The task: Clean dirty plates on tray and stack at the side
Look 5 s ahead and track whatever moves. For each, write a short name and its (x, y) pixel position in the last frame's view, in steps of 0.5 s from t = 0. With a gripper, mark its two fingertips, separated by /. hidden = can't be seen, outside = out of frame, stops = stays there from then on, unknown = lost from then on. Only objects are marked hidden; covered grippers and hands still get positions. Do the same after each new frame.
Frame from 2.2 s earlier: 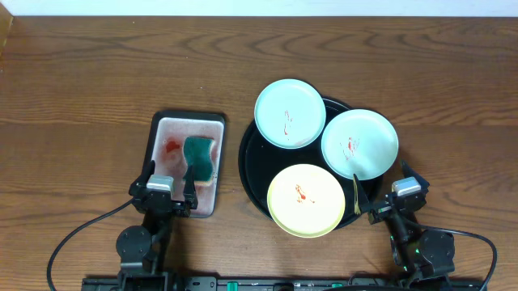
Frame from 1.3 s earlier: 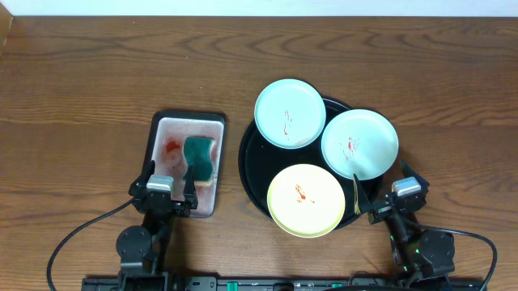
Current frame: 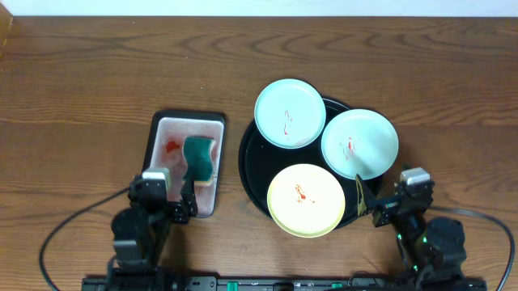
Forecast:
green and yellow sponge: (198, 158) (198, 158) (198, 160) (198, 162) (198, 161) (193, 156) (188, 151) (189, 148) (189, 150) (193, 155) (201, 160)
robot's left gripper: (160, 173)/(194, 177) (163, 178)/(195, 176) (171, 145)/(202, 143) (188, 156)/(210, 156) (200, 162)/(202, 162) (188, 150)/(190, 149) (184, 149)/(186, 149) (187, 149)/(188, 148) (187, 149)/(188, 149) (192, 157)/(193, 157) (201, 161)/(203, 161)
robot's right gripper: (358, 176)/(400, 166) (353, 168)/(393, 159) (346, 170)/(385, 159) (345, 169)/(384, 160) (345, 169)/(384, 159) (336, 183)/(369, 175) (330, 187)/(354, 181) (329, 189)/(348, 185) (331, 191)/(344, 189) (337, 196)/(337, 196) (337, 195)/(337, 195)

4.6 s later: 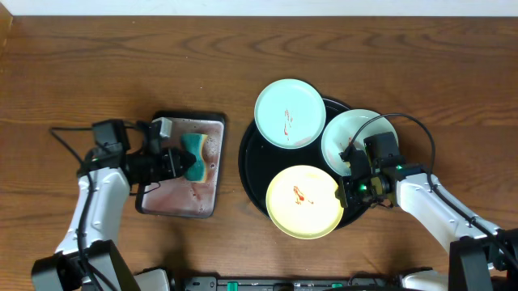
green and yellow sponge: (194, 157) (203, 160) (216, 161) (252, 165) (282, 173) (302, 188) (304, 187) (297, 186) (270, 171) (235, 154) (214, 156)
yellow plate: (304, 202) (304, 202) (304, 202) (304, 202) (304, 202) (304, 203) (303, 203) (303, 203) (302, 201) (306, 191) (318, 173)
rectangular tray of soapy water: (183, 164) (183, 164) (192, 165) stops
robot's left gripper: (193, 158)/(195, 158) (204, 163)/(206, 162) (219, 162)/(221, 162) (227, 156)/(229, 156) (292, 183)/(294, 184) (317, 201)/(319, 201) (289, 185)/(291, 185) (308, 196)/(310, 197) (280, 177)/(282, 178) (215, 144)/(218, 144) (198, 154)/(201, 154)
robot's right gripper: (337, 195)/(337, 195) (337, 195)/(337, 195) (337, 195)/(337, 195) (337, 195)/(337, 195) (337, 195)/(337, 195) (337, 195)/(337, 195) (336, 195)/(336, 195) (336, 196)/(336, 196) (332, 196)/(340, 195) (332, 197)/(332, 197) (340, 170)/(340, 170)

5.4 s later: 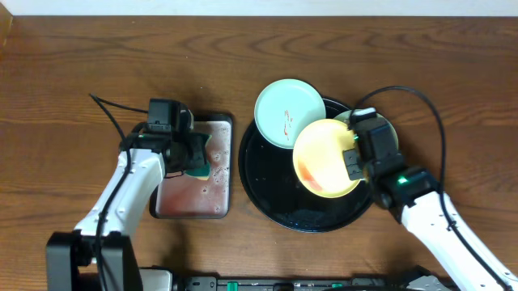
green and yellow sponge: (197, 157) (199, 160) (199, 160) (199, 160) (199, 160) (199, 160) (199, 160) (199, 160) (210, 156) (256, 158) (304, 178)
yellow plate: (328, 158) (297, 136) (315, 124) (358, 120) (440, 116) (433, 127) (428, 137) stops
mint green plate: (359, 144) (359, 144) (359, 144) (359, 144) (359, 144) (359, 144) (359, 144) (355, 144) (339, 156) (315, 176) (314, 183)
robot's left gripper: (198, 156)/(201, 156) (199, 160)/(202, 159) (199, 159)/(202, 159) (199, 160)/(202, 159) (199, 160)/(202, 159) (199, 160)/(202, 159) (199, 160)/(202, 159) (199, 160)/(202, 159) (200, 161)/(202, 161) (260, 159)/(262, 159) (315, 186)/(316, 187)
robot's right gripper: (361, 145)/(361, 145) (329, 129)/(329, 129) (338, 122)/(338, 122) (394, 113)/(394, 113) (480, 149)/(480, 149) (458, 141)/(466, 152) (392, 134)/(408, 138) (384, 142)/(384, 142) (373, 155)/(373, 155) (347, 166)/(347, 166) (347, 176)/(347, 176)

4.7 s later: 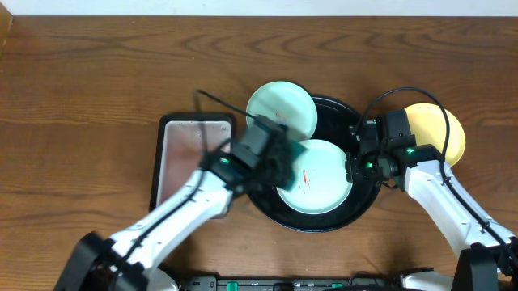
green and yellow sponge: (287, 165) (315, 188) (306, 185) (298, 183) (290, 180) (305, 182) (296, 175) (244, 158) (207, 151) (208, 154) (207, 156)
mint green plate: (314, 176) (313, 188) stops
robot's left gripper: (290, 168)/(292, 169) (315, 191)/(317, 191) (292, 184)/(293, 184) (318, 189)/(319, 190) (288, 182)/(289, 183) (319, 179)/(321, 180) (292, 188)/(294, 189) (235, 151)/(236, 151) (201, 157)/(217, 155) (207, 157)/(212, 156) (202, 160)/(213, 158)
robot's right gripper: (347, 167)/(347, 167) (348, 184)/(348, 184) (346, 186)/(346, 186) (347, 186)/(347, 186) (346, 187)/(346, 187) (347, 186)/(347, 186) (347, 187)/(347, 187) (346, 182)/(351, 183) (346, 182)/(352, 183) (347, 183)/(350, 183) (347, 188)/(348, 188)

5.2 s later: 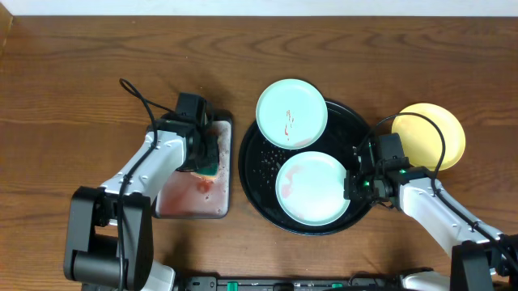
mint green plate: (313, 188) (326, 167) (348, 149) (339, 136) (391, 129) (424, 128) (428, 135) stops
mint green plate: (291, 114) (291, 114) (291, 114) (291, 114) (291, 114) (291, 114) (291, 114) (291, 114) (294, 119) (303, 139) (306, 147)
robot's left gripper: (207, 159)/(208, 159) (197, 162)/(218, 160) (196, 163)/(218, 160) (196, 162)/(218, 160) (197, 159)/(219, 156) (197, 159)/(219, 156) (197, 159)/(219, 156) (197, 159)/(219, 156) (197, 159)/(219, 156) (197, 159)/(218, 156) (206, 157)/(209, 157)
robot's right gripper: (347, 187)/(347, 187) (364, 156)/(364, 156) (378, 138)/(378, 138) (363, 128)/(363, 128) (412, 125)/(412, 125) (469, 148)/(469, 148) (411, 111)/(422, 116) (336, 111)/(349, 110) (322, 118)/(323, 118) (344, 140)/(344, 140) (347, 158)/(347, 158)

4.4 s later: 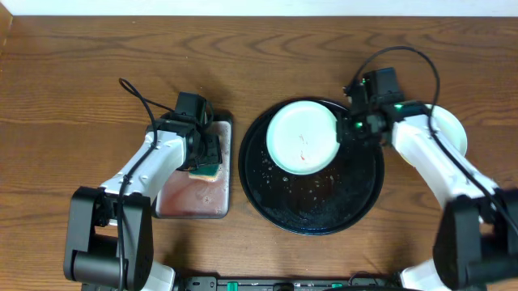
green and yellow sponge: (206, 158) (206, 157) (206, 157) (207, 158) (207, 163) (206, 161) (201, 150) (192, 136) (189, 128) (194, 130) (215, 140)
mint green plate: (303, 137) (305, 145) (308, 153) (310, 159) stops
robot's left gripper: (197, 159)/(219, 156) (207, 157)/(208, 157) (199, 160)/(216, 158) (207, 159)/(208, 159) (196, 156)/(214, 154) (207, 164)/(211, 164) (199, 144)/(201, 144) (190, 135)/(191, 134) (186, 128)/(186, 128) (186, 128)/(186, 128) (209, 145)/(210, 145)
robot's right gripper: (338, 130)/(338, 130) (347, 158)/(347, 158) stops

